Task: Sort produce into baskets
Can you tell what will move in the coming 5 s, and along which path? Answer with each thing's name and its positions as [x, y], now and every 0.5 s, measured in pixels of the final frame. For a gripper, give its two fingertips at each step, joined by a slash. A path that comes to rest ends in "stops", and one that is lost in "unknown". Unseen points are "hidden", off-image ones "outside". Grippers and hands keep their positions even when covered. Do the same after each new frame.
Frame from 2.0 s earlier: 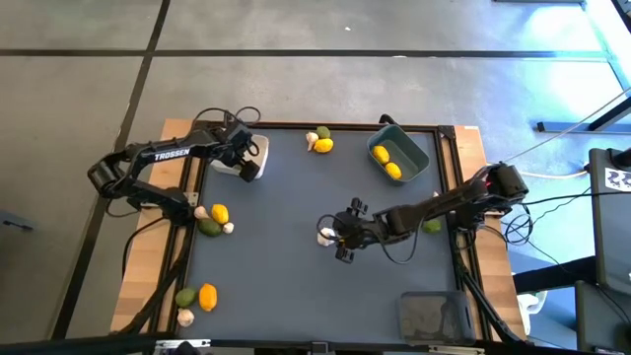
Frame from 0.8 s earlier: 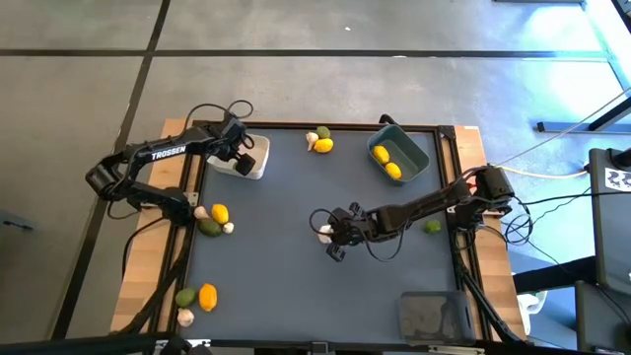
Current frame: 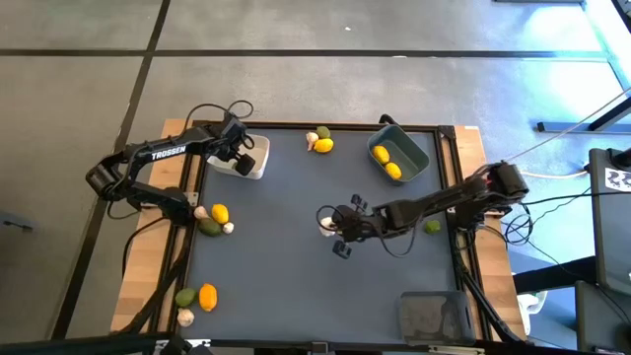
large white garlic bulb: [328, 227] [354, 246] [391, 283] [424, 307] [444, 312] hidden hidden hidden [449, 305] stops
robot's left gripper: [231, 150]/[246, 162] [231, 150]/[246, 162] [231, 151]/[246, 162] [231, 151]/[246, 162] [231, 151]/[246, 162] [231, 151]/[246, 162] [231, 148]/[246, 159] [231, 145]/[245, 157] [246, 151]/[257, 166] [252, 158]/[260, 176] [248, 157]/[258, 174]
robot's right gripper: [332, 226]/[332, 226] [360, 246]/[360, 245] [398, 283]/[399, 282] [427, 305]/[428, 304] [445, 304]/[445, 303] [443, 301]/[444, 300] [445, 302]/[450, 296] [453, 306]/[460, 299] [446, 301]/[453, 295] [433, 282]/[439, 275] [414, 262]/[418, 254]

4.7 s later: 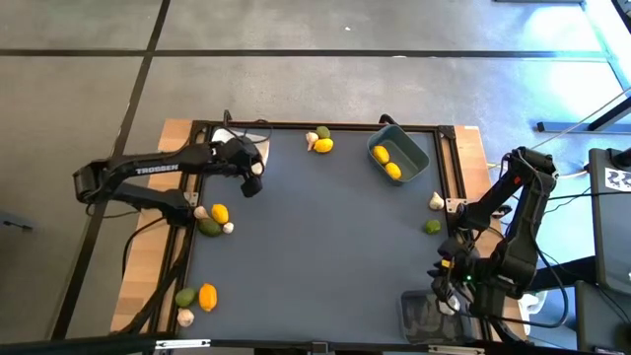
white basket: [239, 152] [235, 146] [231, 140] stops
robot's left gripper: [252, 160]/[261, 178] [242, 152]/[254, 169] [230, 143]/[245, 157] [240, 141]/[255, 154] [266, 153]/[280, 166] [284, 160]/[297, 173] [293, 154]/[306, 166] [302, 145]/[314, 157] [303, 143]/[314, 154] [307, 142]/[312, 148] [308, 145]/[310, 148]
robot's right gripper: [427, 272]/[433, 265] [406, 254]/[411, 245] [388, 243]/[393, 234] [383, 233]/[388, 224] [379, 225]/[385, 216] stops

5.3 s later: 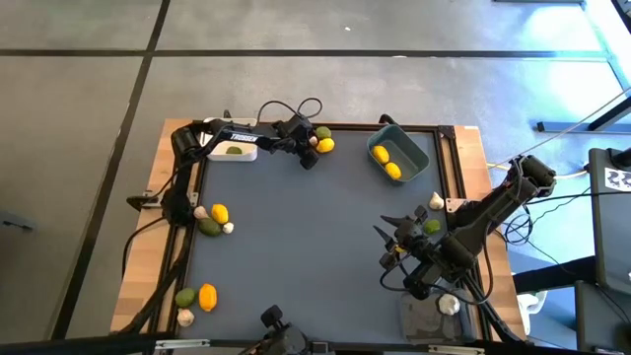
pinkish garlic bulb: [313, 141] [315, 139] [322, 155] [330, 184] [333, 206] [333, 215] [332, 218] [332, 219] [332, 220] [352, 237] [384, 277]
robot's left gripper: [309, 146]/[309, 147] [310, 143]/[310, 144] [316, 158]/[316, 159] [323, 191]/[323, 193] [326, 212]/[326, 213] [325, 221]/[325, 222] [325, 222]/[325, 223] [325, 222]/[325, 223] [325, 219]/[323, 229] [313, 219]/[310, 231] [313, 219]/[310, 231]
robot's right gripper: [374, 227]/[381, 218] [374, 230]/[380, 221] [374, 231]/[380, 222] [366, 232]/[377, 218] [343, 235]/[354, 216] [330, 234]/[338, 214] [328, 228]/[334, 215] [329, 225]/[333, 216] [330, 227]/[334, 217] [351, 242]/[354, 232] [386, 286]/[388, 277]

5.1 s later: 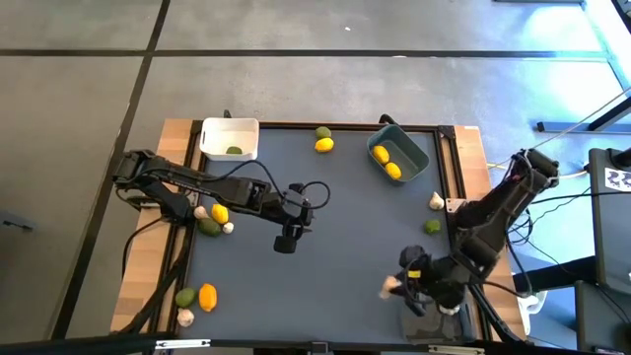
pinkish garlic bulb: [390, 286] [414, 301] [425, 308] hidden [429, 304] hidden [429, 304] stops
robot's right gripper: [391, 292]/[393, 284] [418, 308]/[423, 302] [429, 312]/[436, 306] [429, 307]/[439, 297] [429, 307]/[442, 297] [427, 305]/[438, 295] [412, 264]/[424, 256] [415, 220]/[430, 213] [412, 207]/[428, 198] [415, 192]/[436, 182] [417, 191]/[435, 181]

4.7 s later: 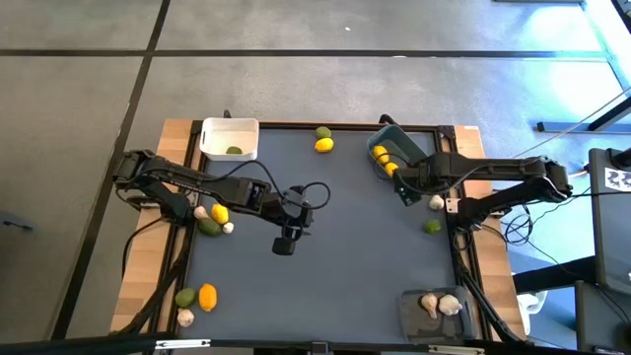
cream pointed garlic bulb: [437, 201] [437, 201] [437, 201] [437, 201] [438, 201] [440, 200] hidden [453, 207] hidden [420, 251] [417, 276]
robot's right gripper: [416, 190]/[435, 180] [424, 199]/[441, 188] [430, 204]/[446, 193] [428, 210]/[442, 198] [432, 207]/[440, 199] [436, 205]/[442, 197] [432, 205]/[440, 199] [423, 211]/[432, 205] [413, 230]/[422, 225] [414, 251]/[422, 246] [414, 287]/[421, 282]

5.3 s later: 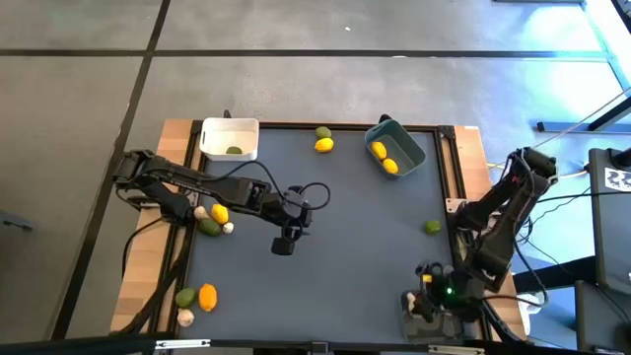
robot's right gripper: [413, 313]/[419, 308] [416, 321]/[423, 315] [417, 314]/[424, 308] [415, 315]/[427, 306] [419, 322]/[429, 313] [412, 300]/[419, 290] [404, 258]/[413, 248] [397, 236]/[412, 223] [409, 221]/[428, 207] [417, 227]/[436, 215] [426, 230]/[441, 222]

